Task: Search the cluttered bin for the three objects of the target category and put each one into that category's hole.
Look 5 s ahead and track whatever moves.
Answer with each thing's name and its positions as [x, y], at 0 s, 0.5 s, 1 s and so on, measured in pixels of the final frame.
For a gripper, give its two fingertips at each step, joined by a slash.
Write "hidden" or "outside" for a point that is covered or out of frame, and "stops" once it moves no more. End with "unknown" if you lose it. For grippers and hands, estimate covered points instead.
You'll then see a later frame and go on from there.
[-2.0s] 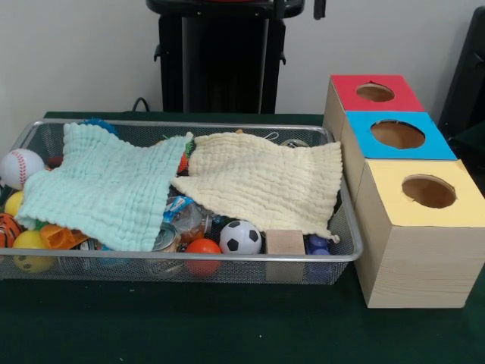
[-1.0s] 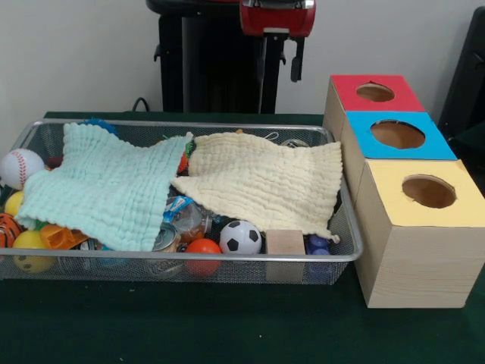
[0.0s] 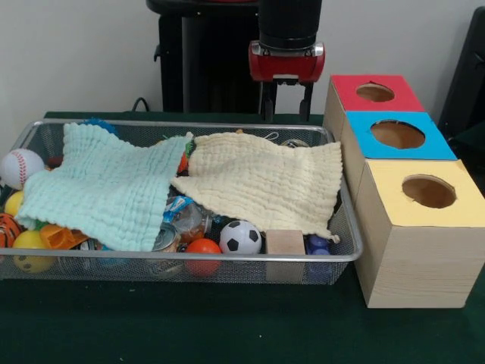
cream cloth: [265, 182] [265, 182] [265, 182] [265, 182] [265, 183] [266, 183] [266, 183] [266, 184] [265, 182] [263, 176] [283, 147]
gripper: [295, 119]/[269, 119] [293, 135]/[265, 135] [269, 158]/[241, 156] [258, 183]/[230, 182] [263, 197]/[236, 197] [280, 204]/[254, 204] [287, 220]/[261, 221] [293, 229]/[267, 230] [278, 231]/[278, 231] [294, 182]/[294, 182] [303, 118]/[303, 118]

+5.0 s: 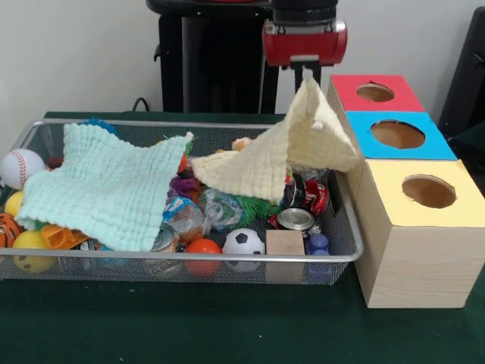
cream cloth: [283, 147] [310, 118] [344, 61] [323, 41] [292, 36] [207, 37] [151, 40] [114, 56] [109, 62] [103, 66] [98, 89]
gripper: [303, 118]/[303, 118] [325, 61]/[325, 61] [342, 0]/[342, 0] outside outside outside outside outside [100, 1]/[100, 1] [93, 8]/[93, 8] [91, 15]/[82, 16]

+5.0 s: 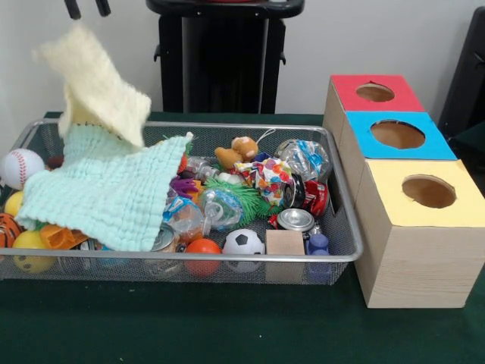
cream cloth: [98, 89] [102, 131] stops
crushed clear plastic bottle: [221, 209] [221, 209] [221, 209] [221, 209] [221, 209] [221, 209] [221, 209] [221, 209] [221, 209] [223, 213] [230, 221]
gripper: [91, 15]/[82, 16] [100, 11]/[76, 14] [140, 10]/[112, 14] [197, 27]/[166, 31] [228, 66]/[197, 71] [229, 115]/[199, 120] [228, 144]/[199, 146] [231, 165]/[202, 164] [225, 191]/[198, 186] [214, 207]/[188, 201] [220, 218]/[193, 212]

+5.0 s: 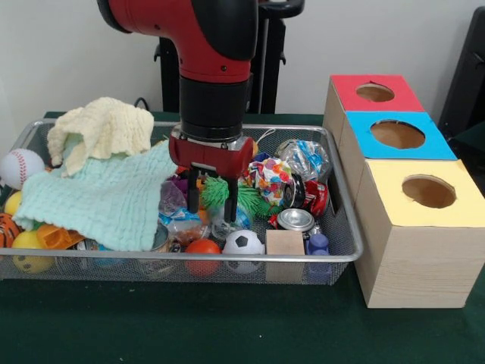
crushed clear plastic bottle: [230, 221] [232, 225] [232, 225] [232, 225] [232, 225] [232, 225] [232, 225] [232, 226] [232, 227] [237, 225] [247, 227]
gripper: [219, 217]/[192, 210] [220, 226]/[193, 219] [215, 231]/[186, 223] [215, 231]/[186, 223] [219, 225]/[190, 217] [238, 217]/[209, 209] [240, 214]/[211, 206] [231, 220]/[204, 212] [230, 226]/[204, 218] [242, 226]/[215, 219] [261, 231]/[234, 224]

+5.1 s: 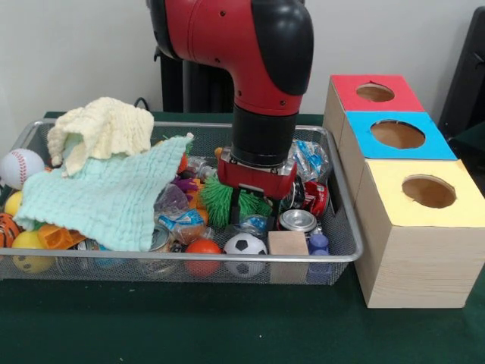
crushed clear plastic bottle: [248, 227] [244, 228] [241, 229] [240, 229] [237, 229] [237, 228] [238, 221] [240, 209] [242, 202] [246, 192] [256, 172]
small soccer ball: [246, 255] [243, 255] [241, 255] [241, 255] [239, 255] [239, 254] [240, 251] [241, 245] [242, 241] [242, 228] [244, 235]
gripper: [260, 233]/[233, 226] [255, 234]/[228, 227] [252, 234]/[226, 227] [250, 234]/[225, 228] [247, 233]/[223, 227] [247, 232]/[224, 226] [246, 223]/[225, 217] [249, 207]/[227, 202] [250, 202]/[228, 196] [253, 189]/[232, 184] [265, 167]/[246, 163]

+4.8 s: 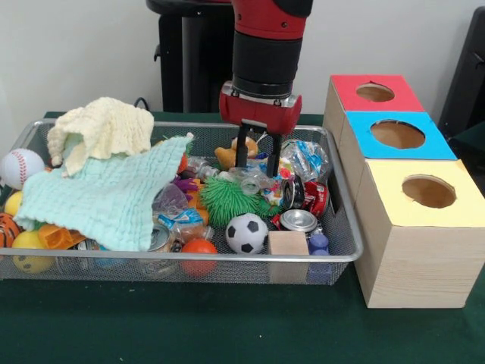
crushed clear plastic bottle: [253, 176] [262, 164] [274, 148] [306, 119] [312, 98] [329, 86] [357, 84] [361, 93] [362, 102] [386, 105] [398, 107]
small soccer ball: [247, 234] [236, 236] [236, 237] stops
colorful polka-dot wrapper: [270, 177] [270, 170] [268, 162] [264, 168] stops
gripper: [258, 178]/[238, 173] [267, 162]/[249, 158] [274, 147]/[256, 143] [306, 123]/[287, 120] [324, 92]/[305, 89] [331, 80]/[313, 77] [362, 74]/[345, 72] [374, 77]/[358, 74] [369, 92]/[355, 89] [389, 96]/[374, 94] [408, 96]/[394, 93]

